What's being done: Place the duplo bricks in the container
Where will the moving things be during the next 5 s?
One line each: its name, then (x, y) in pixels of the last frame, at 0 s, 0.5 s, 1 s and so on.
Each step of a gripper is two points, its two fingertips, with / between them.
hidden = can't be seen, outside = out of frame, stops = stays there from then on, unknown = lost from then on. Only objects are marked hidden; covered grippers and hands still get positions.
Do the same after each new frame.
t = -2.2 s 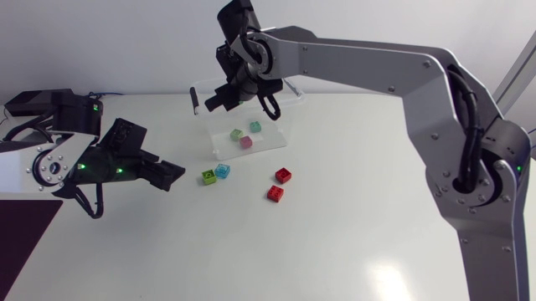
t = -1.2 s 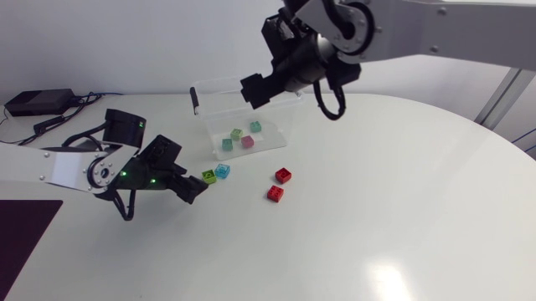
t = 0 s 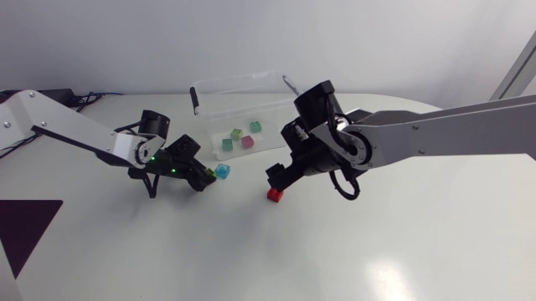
teal green duplo brick: (227, 145) (227, 145) (227, 145) (227, 145) (227, 145) (227, 144) (227, 141) (228, 138) (225, 136) stops
lime green duplo brick: (209, 175) (202, 171) (192, 145) (190, 132) (188, 130) (191, 130) (204, 137) (217, 144) (229, 144) (234, 141) (234, 141)
robot's left gripper: (206, 173)/(216, 185) (203, 177)/(208, 182) (193, 148)/(199, 153) (190, 138)/(197, 142) (188, 137)/(195, 141) (189, 127)/(196, 131) (203, 99)/(211, 102) (215, 103)/(226, 106) (189, 78)/(214, 86) (172, 98)/(198, 107) (167, 121)/(193, 131)
robot's right gripper: (272, 178)/(300, 161) (273, 195)/(299, 179) (266, 203)/(289, 186) (265, 204)/(284, 187) (269, 204)/(283, 190) (274, 201)/(280, 194) (271, 176)/(279, 168) (263, 145)/(273, 138) (250, 113)/(260, 109) (243, 102)/(254, 97) (246, 100)/(256, 95)

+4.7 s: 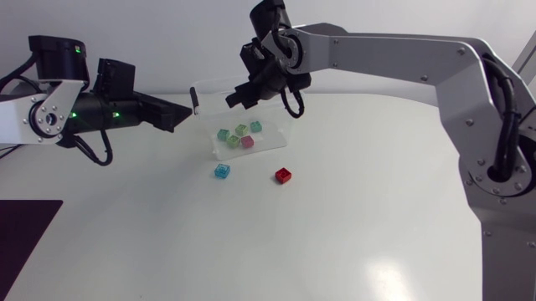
translucent blue duplo brick: (222, 171) (222, 171) (222, 171) (222, 171) (222, 171) hidden (222, 163) (212, 128) (211, 114) (198, 105) (209, 120)
robot's left gripper: (168, 108)/(195, 117) (166, 119)/(192, 129) (166, 124)/(192, 135) (187, 145)/(211, 158) (214, 158)/(236, 171) (214, 164)/(236, 175) (219, 174)/(227, 178) (207, 133)/(216, 137) (206, 120)/(215, 123) (194, 114)/(204, 117) (211, 91)/(220, 93)
robot's right gripper: (244, 102)/(254, 98) (248, 100)/(258, 96) (256, 101)/(268, 96) (264, 66)/(296, 58) (283, 113)/(315, 102) (284, 142)/(314, 131) (285, 160)/(312, 149) (281, 166)/(307, 157) (275, 172)/(299, 161) (275, 179)/(296, 167) (280, 180)/(289, 175)

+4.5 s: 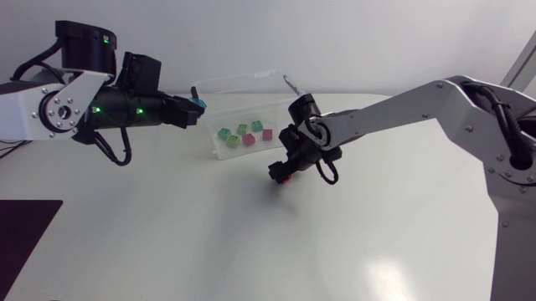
translucent blue duplo brick: (198, 105) (209, 120) (220, 134) (231, 148) stops
red duplo brick: (283, 176) hidden hidden hidden hidden hidden hidden (265, 128) stops
robot's left gripper: (194, 114)/(204, 117) (211, 91)/(220, 93) (209, 97)/(229, 100) (180, 93)/(210, 98) (155, 112)/(188, 118) (151, 114)/(184, 121) (149, 113)/(183, 120) (143, 123)/(178, 130) (120, 111)/(160, 120) (89, 112)/(133, 125) (69, 127)/(118, 140)
robot's right gripper: (275, 179)/(296, 167) (280, 180)/(289, 175) (284, 162)/(293, 157) (280, 116)/(290, 112) (273, 95)/(283, 92) (271, 76)/(282, 73) (259, 85)/(281, 78) (276, 63)/(310, 54) (337, 86)/(375, 78) (386, 92)/(433, 84) (431, 105)/(487, 97)

